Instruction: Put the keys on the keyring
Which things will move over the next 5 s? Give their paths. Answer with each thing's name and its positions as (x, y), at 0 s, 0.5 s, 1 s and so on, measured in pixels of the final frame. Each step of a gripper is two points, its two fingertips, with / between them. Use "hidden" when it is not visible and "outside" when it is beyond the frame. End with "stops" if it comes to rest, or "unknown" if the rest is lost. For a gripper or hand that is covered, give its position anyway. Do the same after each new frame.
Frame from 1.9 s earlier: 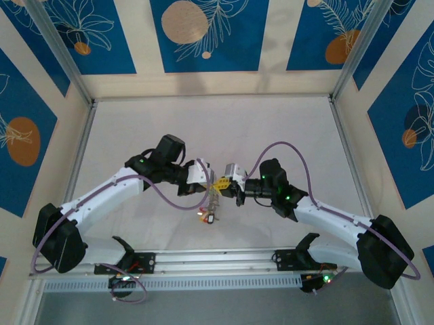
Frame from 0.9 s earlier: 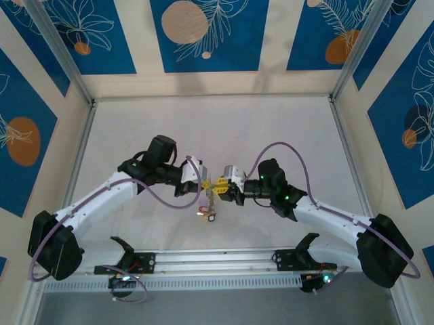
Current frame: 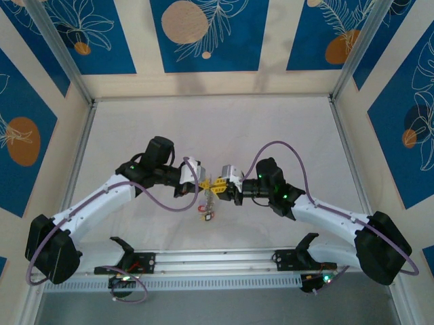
key with yellow tag: (212, 190) (215, 192) (218, 192) (219, 193) (220, 196) (218, 193) stops

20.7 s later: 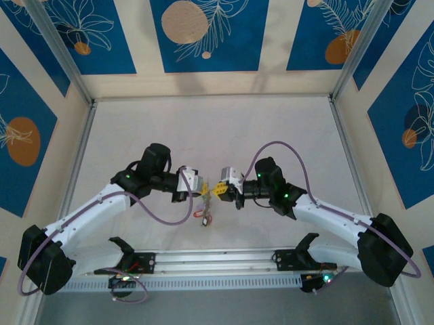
large metal keyring with tagged keys: (206, 200) (205, 200) (205, 200) (204, 200) (208, 199) (211, 199) (216, 197) (223, 193) (208, 178) (210, 176) (218, 179)
robot's left gripper: (207, 190)/(207, 190) (207, 190)/(207, 190) (207, 190)/(207, 190) (207, 190)/(207, 190) (207, 190)/(207, 190) (210, 192)/(210, 192) (213, 178)/(212, 198) (179, 151)/(194, 170) (149, 153)/(171, 153) (141, 158)/(163, 152) (145, 163)/(164, 154)
robot's right gripper: (213, 191)/(213, 191) (216, 201)/(218, 191) (211, 200)/(212, 192) (208, 196)/(209, 191) (215, 190)/(216, 189) (217, 188)/(217, 187) (221, 181)/(221, 180) (230, 175)/(230, 174) (213, 157)/(213, 156) (200, 146)/(200, 145) (232, 173)/(232, 172)

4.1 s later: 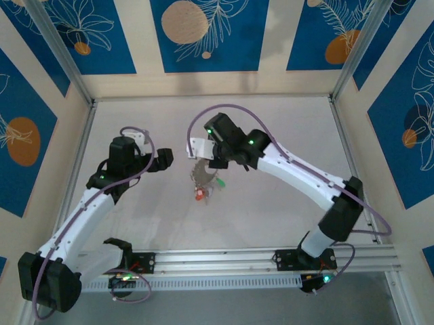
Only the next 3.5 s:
large metal keyring with tagged keys: (204, 174) (212, 177) (220, 179) (226, 180) stops
robot's left gripper: (146, 154)/(169, 152) (141, 158)/(163, 152) (146, 165)/(165, 156) (146, 166)/(167, 158) (132, 154)/(157, 152) (128, 155)/(154, 158) (134, 155)/(157, 160) (133, 155)/(155, 158)
robot's right gripper: (208, 153)/(208, 152) (204, 151)/(204, 150) (238, 176)/(238, 175) (263, 188)/(264, 187) (269, 179)/(274, 172) (272, 157)/(296, 148) (271, 162)/(293, 158) (272, 148)/(294, 146)

